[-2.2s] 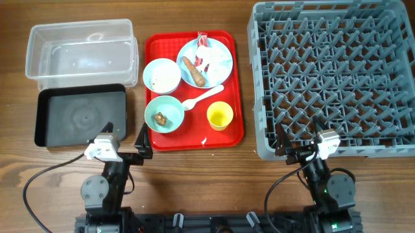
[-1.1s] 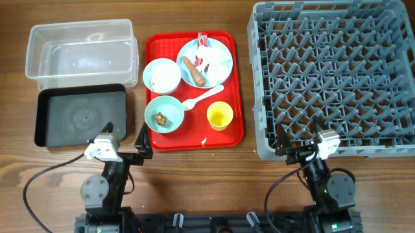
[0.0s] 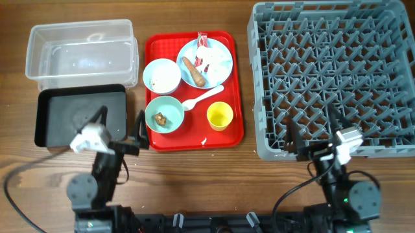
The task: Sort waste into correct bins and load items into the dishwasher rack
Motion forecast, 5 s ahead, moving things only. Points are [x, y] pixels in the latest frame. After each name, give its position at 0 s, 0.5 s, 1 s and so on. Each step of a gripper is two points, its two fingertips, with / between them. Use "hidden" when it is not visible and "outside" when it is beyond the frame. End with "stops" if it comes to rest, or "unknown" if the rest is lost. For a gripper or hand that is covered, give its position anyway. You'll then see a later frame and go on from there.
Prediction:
red wrapper: [202, 52] [202, 52] [202, 52] [202, 53] [203, 53] [213, 54] hidden hidden [88, 64] stops
crumpled white napkin: [213, 61] [213, 61] [214, 63] [214, 65] [214, 66] [216, 65] [205, 52] [157, 53] [109, 54] stops
robot's left gripper: [105, 105]/[140, 109] [115, 23]/[149, 23] [187, 17]/[214, 28] [199, 42]/[223, 53] [201, 54]/[222, 64] [217, 63]/[218, 63] [200, 45]/[200, 45] [110, 14]/[110, 14] [78, 47]/[104, 31] [101, 39]/[125, 27] [172, 47]/[202, 41]
robot's right gripper: [290, 114]/[328, 103] [288, 77]/[329, 68] [278, 81]/[316, 72] [267, 87]/[301, 78] stops

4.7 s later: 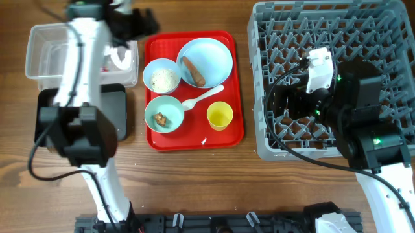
carrot: [194, 72] [194, 72] [194, 72] [197, 71] [193, 72] [151, 87] [110, 102] [77, 115] stops
robot's left gripper: [136, 38]/[164, 29] [182, 57]/[211, 51] [185, 69]/[212, 61] [197, 70]/[205, 68] [197, 62]/[200, 61] [81, 50]/[83, 48] [66, 107]/[67, 104] [73, 120]/[78, 105] [80, 86]/[98, 66] [165, 60]/[188, 62] [175, 78]/[187, 81]

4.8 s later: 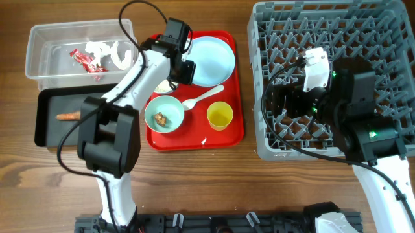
light blue bowl: [162, 76] [162, 76] [154, 77] [136, 78] [121, 83] [111, 93] [100, 102] [97, 101] [94, 100] [103, 94] [127, 83]
white rice: [164, 80] [164, 80] [155, 80] [137, 81] [121, 91] [109, 110] [98, 128] [96, 126] [94, 125] [92, 123] [91, 121]
robot's left gripper: [172, 73]/[189, 77] [180, 81]/[183, 81] [180, 80]/[180, 80] [170, 65]/[170, 65] [118, 75]/[118, 75] [108, 90]/[108, 90] [93, 93]/[93, 93] [77, 87]/[77, 87] [78, 88]/[78, 88] [79, 89]/[79, 89] [126, 44]/[126, 44]

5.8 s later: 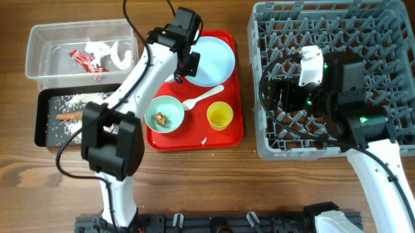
light blue bowl: [163, 67] [162, 75] [162, 76] [162, 76] [162, 76] hidden [162, 76] stops
green bowl: [165, 115] [165, 115] [165, 115] [165, 115] [164, 115] [160, 106] [107, 93] [92, 95] [86, 92] [84, 91] [92, 99]
brown food scrap: [160, 119] [160, 119] [160, 119] [160, 119] [161, 119] [156, 109] [106, 98] hidden hidden [93, 127] [103, 130]
robot's left gripper: [183, 68]/[183, 68] [178, 77]/[183, 78] [171, 88]/[184, 89] [182, 111]/[192, 112] [183, 118]/[183, 118] [178, 105]/[178, 105] [124, 83]/[124, 83] [87, 82]/[87, 82] [75, 79]/[75, 79] [74, 78]/[74, 78] [80, 86]/[80, 86]

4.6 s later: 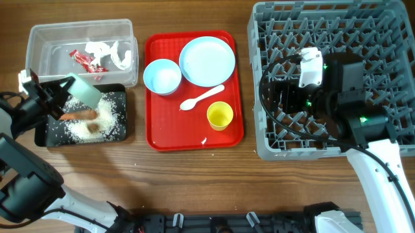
green bowl: [84, 91] [102, 100] [153, 102] [167, 115] [169, 117] stops
brown food scrap: [93, 127] [103, 130] [104, 129] hidden hidden hidden hidden hidden [104, 129] stops
yellow cup: [220, 116] [220, 116] [220, 116] [220, 116] [220, 116] [220, 115] [219, 115] [214, 101] [201, 66] [196, 57] [197, 57]
robot's left gripper: [74, 79]/[74, 79] [86, 82]/[86, 82] [171, 99]/[171, 99] [186, 117]/[186, 117] [187, 112]/[198, 113] [200, 101]/[215, 103] [209, 113]/[210, 114] [206, 97]/[206, 97] [192, 67]/[192, 67] stops
robot's right gripper: [262, 88]/[294, 83] [262, 87]/[294, 82] [262, 87]/[294, 82] [262, 87]/[294, 82] [262, 85]/[294, 81] [262, 85]/[294, 81] [262, 86]/[294, 81] [254, 79]/[283, 74] [215, 74]/[231, 61] [204, 72]/[216, 54] [204, 67]/[217, 51]

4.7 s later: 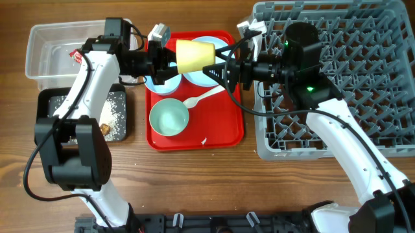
yellow cup: [195, 56] [198, 58] [201, 61] [204, 62] [210, 60] [216, 56] [231, 52] [268, 50] [301, 100] [309, 124] [306, 129]
robot's left gripper: [193, 64]/[193, 64] [195, 67]/[195, 67] [198, 70]/[198, 70] [200, 71]/[200, 71] [200, 71]/[200, 71] [200, 72]/[200, 70] [200, 74]/[200, 71] [171, 93]/[179, 89] [156, 93]/[165, 90] stops
robot's right gripper: [204, 70]/[215, 54] [211, 60]/[225, 45] [214, 57]/[225, 38] [212, 72]/[212, 52] [205, 72]/[205, 56] [204, 70]/[204, 55] [236, 54]/[238, 45] [271, 52]/[281, 53] [299, 98]/[319, 103] [304, 117]/[324, 124] [294, 123]/[319, 130]

